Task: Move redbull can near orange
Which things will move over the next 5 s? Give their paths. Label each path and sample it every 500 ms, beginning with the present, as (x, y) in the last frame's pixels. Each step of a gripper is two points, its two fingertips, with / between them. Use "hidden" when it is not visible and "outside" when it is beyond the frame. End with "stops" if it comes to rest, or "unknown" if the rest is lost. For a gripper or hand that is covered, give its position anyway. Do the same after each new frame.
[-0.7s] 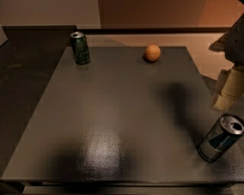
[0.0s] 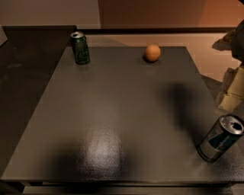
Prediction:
blue and silver Red Bull can: (221, 138) (221, 138) (221, 138) (221, 138) (221, 138) (221, 138) (221, 138) (221, 135) (216, 123) (209, 104) (202, 84)
robot gripper with beige fingers: (213, 47)/(217, 109) (220, 49)/(227, 117) (226, 58)/(237, 130) (228, 70)/(242, 145) (224, 82)/(242, 159) (217, 92)/(240, 160) (210, 113)/(223, 148) (211, 116)/(220, 144) (210, 104)/(214, 130) (206, 84)/(207, 109) (201, 65)/(199, 86)

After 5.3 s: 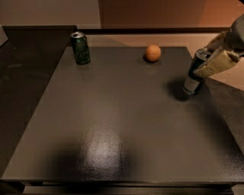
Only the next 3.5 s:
blue and silver Red Bull can: (197, 72) (192, 61) (185, 53) (177, 51) (170, 50) (169, 51) (167, 51) (166, 51)
robot gripper with beige fingers: (198, 54)/(194, 72) (193, 44)/(188, 60) (185, 38)/(180, 51) (177, 36)/(172, 49) (170, 35)/(165, 47) (169, 36)/(164, 47) (167, 36)/(162, 48) (166, 37)/(161, 48)

